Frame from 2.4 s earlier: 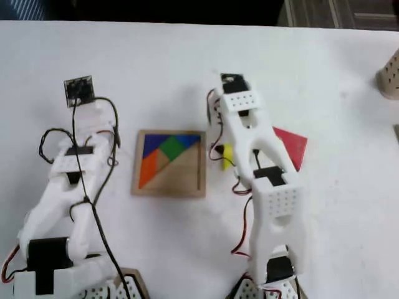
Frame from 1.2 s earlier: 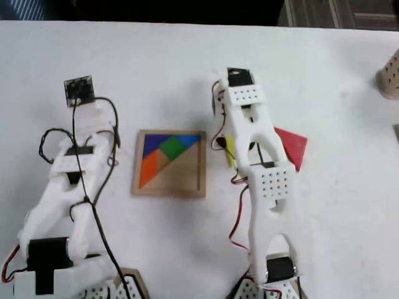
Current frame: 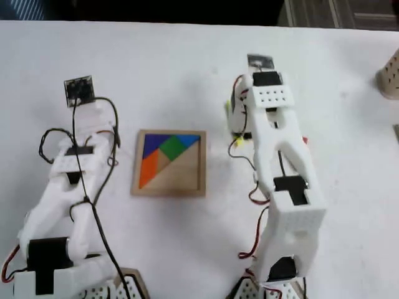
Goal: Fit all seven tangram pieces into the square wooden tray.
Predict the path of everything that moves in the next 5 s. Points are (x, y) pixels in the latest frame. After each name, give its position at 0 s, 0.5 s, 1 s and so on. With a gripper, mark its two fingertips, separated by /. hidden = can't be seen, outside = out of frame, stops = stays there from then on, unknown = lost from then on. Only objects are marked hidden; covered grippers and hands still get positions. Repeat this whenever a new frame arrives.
yellow triangle: (239, 126) (237, 138) (234, 149) (232, 160) (231, 167) (231, 169) (231, 169) (228, 172) (226, 170) (223, 160) (181, 162)
right gripper: (237, 136)/(249, 136) (233, 138)/(244, 136) (229, 139)/(240, 137) (227, 142)/(237, 140) (231, 154)/(241, 152) (226, 165)/(246, 160) (222, 168)/(250, 163) (218, 174)/(243, 168) (218, 175)/(232, 171) (217, 163)/(229, 161) (178, 171)/(186, 163)

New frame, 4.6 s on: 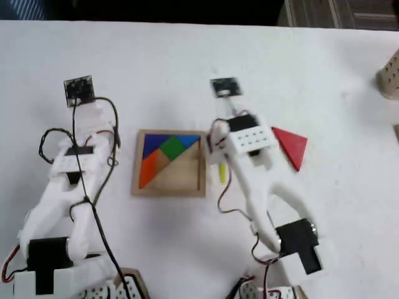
yellow triangle: (222, 158) (171, 163) (170, 176) (170, 176) (170, 176) (170, 177) (170, 177) (174, 173) (176, 170) (176, 171) (175, 174)
left gripper: (99, 145)/(105, 145) (95, 145)/(102, 145) (79, 146)/(85, 145) (63, 146)/(69, 145) (64, 146)/(70, 145) (88, 153)/(94, 153) (140, 172)/(146, 174) (156, 170)/(162, 173) (152, 163)/(158, 165) stops
right gripper: (217, 161)/(228, 158) (168, 173)/(176, 164) (170, 183)/(174, 171) (167, 183)/(176, 166) (204, 183)/(220, 165) (238, 189)/(260, 174) (259, 199)/(283, 192) (262, 200)/(285, 192) stops

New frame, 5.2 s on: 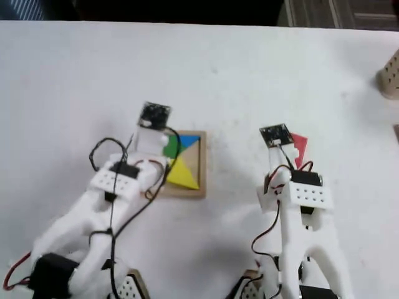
yellow triangle: (175, 174) (175, 174) (175, 174) (175, 174) (175, 174) (173, 177) (171, 180) hidden hidden hidden (166, 181)
left gripper: (150, 165)/(156, 167) (154, 166)/(160, 169) (151, 162)/(157, 164) (154, 165)/(160, 167) (154, 165)/(160, 167) (153, 167)/(160, 169) (159, 172)/(165, 174) (172, 174)/(178, 177) (186, 176)/(191, 179) (163, 165)/(168, 167) (131, 151)/(137, 151)

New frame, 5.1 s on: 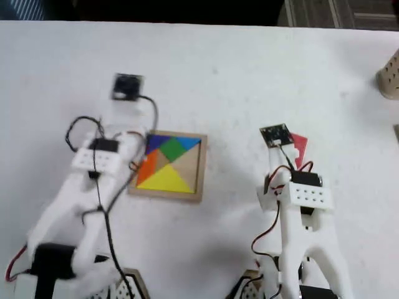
yellow triangle: (166, 181) (173, 181) (187, 181) (191, 181) stops
red triangle: (292, 146) (292, 146) (292, 146) (292, 146) (292, 146) (291, 148) (291, 151) (291, 154) (291, 158) stops
square wooden tray: (168, 166) (174, 165) (186, 165) (189, 165) stops
left gripper: (125, 148)/(131, 148) (126, 163)/(132, 164) (139, 166)/(145, 167) (129, 157)/(135, 158) (112, 147)/(118, 147) (105, 143)/(111, 143) stops
right gripper: (264, 201)/(287, 194) (264, 201)/(287, 194) (264, 201)/(287, 194) (270, 194)/(292, 187) (284, 176)/(304, 171) (292, 162)/(309, 161) (296, 153)/(309, 154) (300, 143)/(309, 148) (315, 179)/(323, 183) (303, 184)/(312, 187) (286, 179)/(297, 180)

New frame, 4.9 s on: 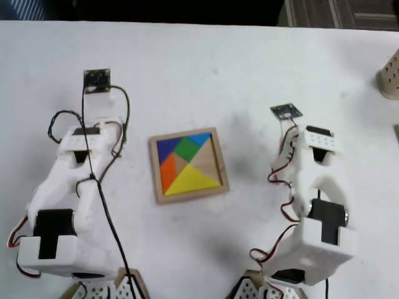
red triangle: (291, 158) hidden (300, 152) (304, 153) (308, 154) (310, 154) (310, 154) (310, 154) (309, 153) (308, 152) (307, 150)
right gripper: (289, 183)/(299, 184) (278, 161)/(288, 162) (283, 135)/(294, 135) (294, 135)/(304, 136) (305, 141)/(315, 144) (308, 146)/(321, 150) (301, 147)/(321, 152) (296, 148)/(321, 153) (294, 147)/(321, 154) (292, 147)/(322, 154) (291, 143)/(320, 153)

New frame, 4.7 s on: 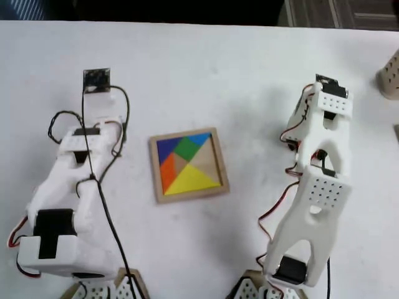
red triangle: (308, 151) (307, 149) (306, 147) (304, 145) (303, 142) (299, 140) (288, 138) (262, 142) (217, 154) (191, 163) (193, 164)
right gripper: (292, 146)/(322, 154) (290, 140)/(319, 152) (288, 134)/(317, 150) (288, 133)/(316, 148) (288, 132)/(315, 146) (284, 130)/(313, 143) (272, 128)/(299, 140) (246, 134)/(272, 141) (200, 151)/(226, 149) (171, 164)/(198, 155) (183, 167)/(209, 155)

